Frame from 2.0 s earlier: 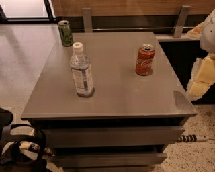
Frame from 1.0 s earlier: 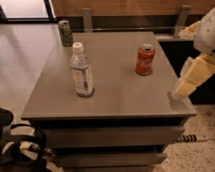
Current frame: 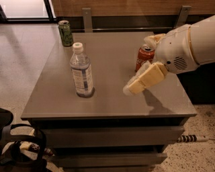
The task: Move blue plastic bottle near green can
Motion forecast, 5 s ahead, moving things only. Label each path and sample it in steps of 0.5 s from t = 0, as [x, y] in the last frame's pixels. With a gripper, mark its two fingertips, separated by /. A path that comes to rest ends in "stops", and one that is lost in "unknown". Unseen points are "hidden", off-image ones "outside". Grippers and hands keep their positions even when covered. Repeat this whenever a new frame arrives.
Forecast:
clear plastic water bottle: [82, 72] [82, 72] [82, 72] [82, 72] [82, 72] [82, 72] [82, 72] [81, 72] [80, 72] [81, 66] [84, 47]
robot gripper with yellow fingers: [127, 91]/[145, 39] [124, 91]/[144, 40] [113, 92]/[132, 45] [99, 93]/[116, 50] [87, 93]/[104, 55] [81, 89]/[98, 56] [75, 85]/[91, 55] [74, 82]/[88, 57] [73, 79]/[86, 60] [73, 70]/[85, 56] [76, 50]/[87, 39]

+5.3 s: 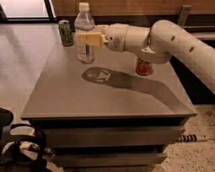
clear plastic water bottle: [85, 35] [90, 25] [96, 21] [101, 21] [103, 23] [104, 24] [100, 21] [98, 21] [97, 21] [97, 22] [96, 24]
robot gripper with yellow fingers: [78, 37]/[88, 29] [83, 26]/[93, 19] [89, 23]/[98, 15] [95, 24]/[104, 15] [98, 26]/[106, 17] [98, 26]/[107, 18] [95, 23]/[104, 15] [93, 22]/[102, 15] [91, 21]/[100, 15] [91, 23]/[100, 17] [90, 25]/[99, 19]

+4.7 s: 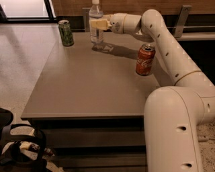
clear plastic water bottle: [96, 22] [96, 25] [93, 26] [90, 28] [88, 29] [87, 29] [85, 30] [85, 30] [85, 30] [86, 29] [88, 26]
robot gripper with yellow fingers: [90, 23]/[99, 17] [90, 26]/[98, 20] [86, 27]/[95, 21] [84, 29]/[93, 22] [82, 31]/[91, 23] [80, 31]/[90, 24] [78, 32]/[88, 25] [78, 32]/[88, 25] [79, 32]/[88, 25] [79, 31]/[89, 24] [81, 29]/[90, 21]

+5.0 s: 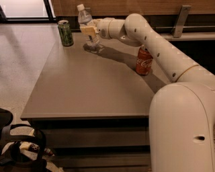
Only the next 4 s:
clear plastic water bottle: [88, 26] [91, 22] [91, 20] [89, 20] [85, 22] [79, 31] [80, 31] hidden hidden
red Coca-Cola can: [145, 60] [145, 60] [145, 60] [145, 60] [145, 60] [153, 44] [158, 44] [158, 45] [158, 46]
robot gripper with yellow fingers: [81, 29]/[90, 21] [83, 24]/[93, 16] [84, 22]/[93, 14] [82, 22]/[91, 15] [78, 24]/[88, 17] [73, 36]/[83, 29] [74, 36]/[84, 29] [71, 39]/[87, 26] [68, 42]/[90, 24]

